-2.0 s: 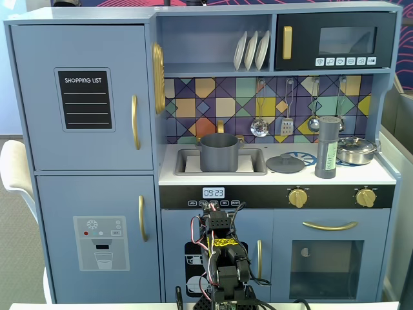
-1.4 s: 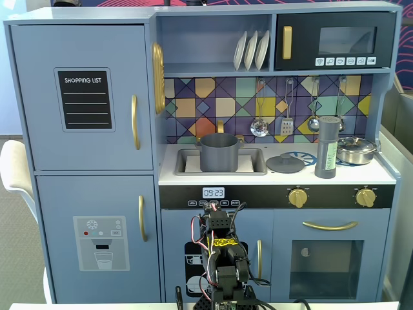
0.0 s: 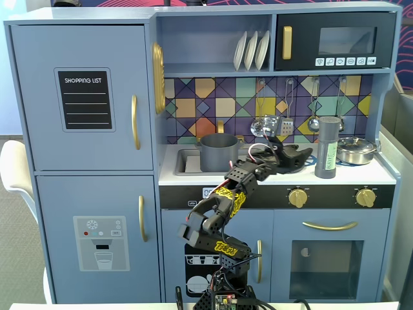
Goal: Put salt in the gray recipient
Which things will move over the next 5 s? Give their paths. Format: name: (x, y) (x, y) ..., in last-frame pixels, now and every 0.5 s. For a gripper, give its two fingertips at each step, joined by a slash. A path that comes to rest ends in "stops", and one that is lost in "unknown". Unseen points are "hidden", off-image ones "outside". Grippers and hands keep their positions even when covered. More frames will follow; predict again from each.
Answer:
gray salt shaker: (327, 147) (327, 147) (327, 147) (327, 147) (333, 145) (331, 141) (261, 114) (210, 103) (199, 106) (204, 115) (199, 112)
black robot gripper: (297, 147)/(312, 149) (308, 154)/(325, 154) (322, 146)/(343, 147) (325, 143)/(351, 143) (326, 145)/(348, 144) (325, 139)/(343, 143) (257, 105)/(268, 121) (212, 91)/(208, 110) (206, 96)/(194, 112) (210, 106)/(198, 121) (206, 102)/(193, 117)

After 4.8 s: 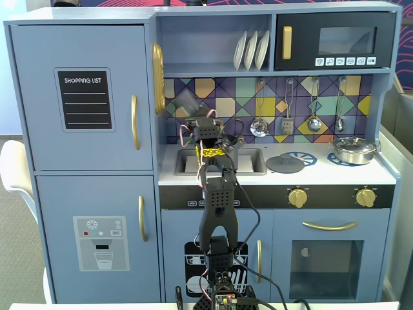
gray salt shaker: (201, 116) (196, 106) (226, 111) (257, 115) (294, 121) (325, 130) (329, 141) (328, 147) stops
black robot gripper: (208, 107)/(195, 121) (203, 96)/(190, 112) (229, 101)/(226, 118) (255, 106)/(262, 123) (289, 115)/(304, 125) (319, 129)/(339, 129) (323, 140)/(344, 140) (322, 148)/(343, 149) (319, 154)/(339, 157) (270, 170)/(284, 171) (217, 200)/(224, 200)

